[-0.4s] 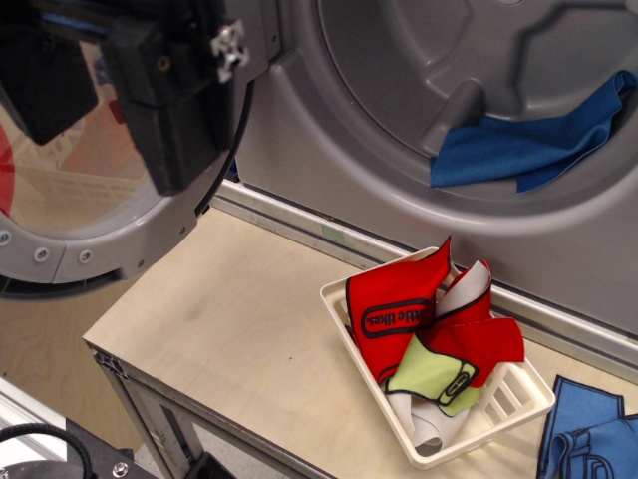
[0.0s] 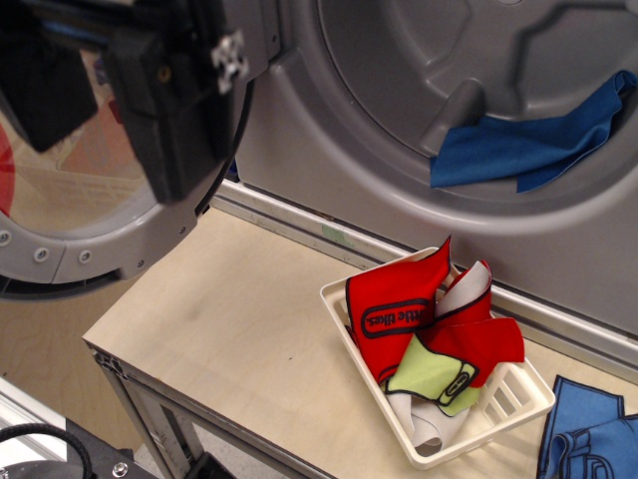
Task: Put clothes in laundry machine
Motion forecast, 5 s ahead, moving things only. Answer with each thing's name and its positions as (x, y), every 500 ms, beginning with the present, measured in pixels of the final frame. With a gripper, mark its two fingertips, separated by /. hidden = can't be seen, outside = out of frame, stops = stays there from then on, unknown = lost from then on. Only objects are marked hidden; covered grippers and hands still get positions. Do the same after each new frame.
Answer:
red cloth with black logo: (396, 306) (396, 306) (396, 306) (397, 314) (399, 328) (401, 341) (398, 354) (386, 355) (359, 309) (386, 195) (402, 100)
green sock with black trim: (431, 374) (431, 374) (431, 374) (431, 378) (433, 384) (434, 390) (433, 397) (423, 394) (384, 341) (411, 225) (427, 124)
red shirt with white lining: (467, 329) (467, 329) (467, 329) (466, 332) (465, 336) (464, 341) (461, 346) (456, 351) stops
light green sock: (454, 393) (454, 393) (454, 393) (455, 395) (458, 398) (460, 401) (462, 405) stops
black robot gripper: (48, 146)/(176, 198) (160, 176)/(263, 225) (271, 206)/(350, 252) (328, 244)/(396, 285) (347, 286)/(415, 324) (366, 328)/(433, 362) (378, 360)/(435, 388) (375, 361)/(409, 379) (360, 297)/(380, 306) (387, 176)/(410, 184) (404, 79)/(426, 86)

